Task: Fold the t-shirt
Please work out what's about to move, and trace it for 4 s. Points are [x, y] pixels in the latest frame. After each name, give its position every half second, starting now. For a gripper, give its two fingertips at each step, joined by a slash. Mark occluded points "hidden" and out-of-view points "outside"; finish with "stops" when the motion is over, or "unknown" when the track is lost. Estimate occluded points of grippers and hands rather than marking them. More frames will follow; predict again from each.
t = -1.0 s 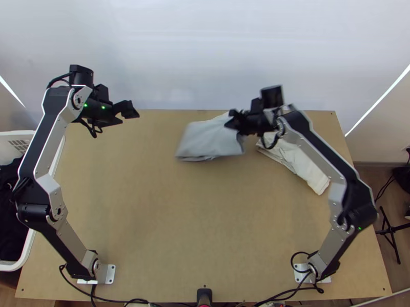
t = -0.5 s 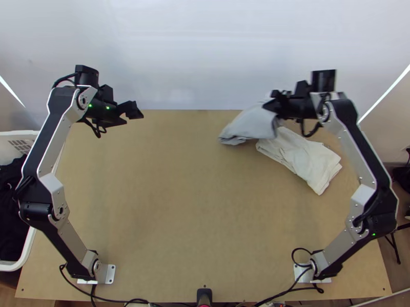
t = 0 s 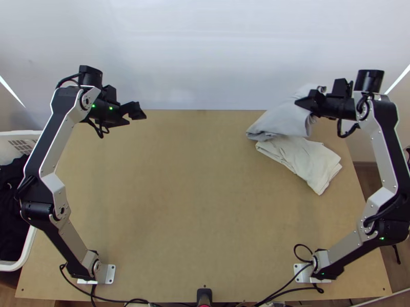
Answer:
folded gray t-shirt: [286, 118] [291, 133] [296, 145] [300, 149] stops
robot's left gripper: [129, 124]/[147, 118] [131, 124]/[150, 118] [131, 122]/[149, 116] [125, 120]/[143, 114] [94, 106]/[115, 99] [25, 111]/[52, 103] [13, 150]/[45, 144] [48, 177]/[78, 174] [63, 188]/[89, 185]
robot's right gripper: [294, 101]/[295, 102] [308, 116]/[309, 117] [319, 147]/[320, 148] [338, 154]/[351, 165] [355, 132]/[378, 138] [377, 94]/outside [353, 139]/[391, 140] [303, 177]/[332, 173] [293, 186]/[319, 182]

